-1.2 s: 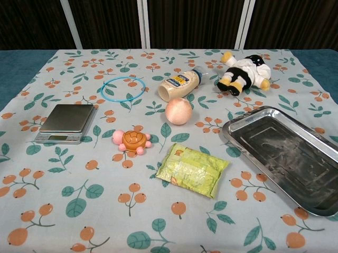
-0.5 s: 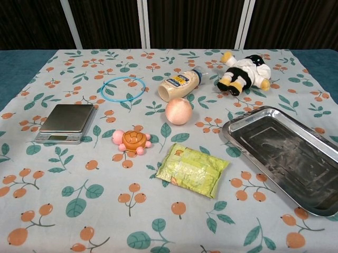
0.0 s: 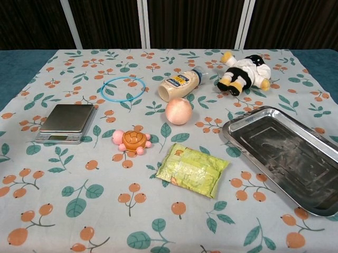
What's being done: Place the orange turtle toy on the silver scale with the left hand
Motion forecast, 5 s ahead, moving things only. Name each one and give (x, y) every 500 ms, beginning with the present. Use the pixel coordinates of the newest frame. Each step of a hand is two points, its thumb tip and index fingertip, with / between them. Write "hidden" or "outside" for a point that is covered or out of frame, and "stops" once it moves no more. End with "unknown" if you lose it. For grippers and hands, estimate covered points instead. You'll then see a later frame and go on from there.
left robot hand: outside outside outside (0, 151)/(33, 129) (0, 157)/(40, 136) (0, 155)/(39, 135) (0, 156)/(40, 135) (0, 158)/(41, 136) (1, 159)/(42, 137) (1, 159)/(42, 137) (0, 147)/(39, 122)

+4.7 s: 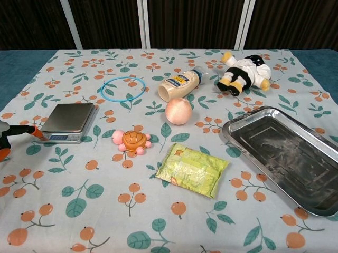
orange turtle toy: (132, 141) (132, 141) (132, 141) (132, 141) (132, 141) (132, 141) (132, 141) (125, 134) (108, 106) (58, 98) (59, 112)
left robot hand: (1, 159)/(42, 137) (0, 139)/(37, 111) (35, 119)/(73, 63) (89, 125)/(126, 72) (109, 140)/(144, 96) (123, 147)/(154, 112) (127, 153)/(158, 123) (128, 143)/(151, 121) (111, 115)/(134, 93) (61, 106)/(85, 85) (62, 120)/(84, 99)

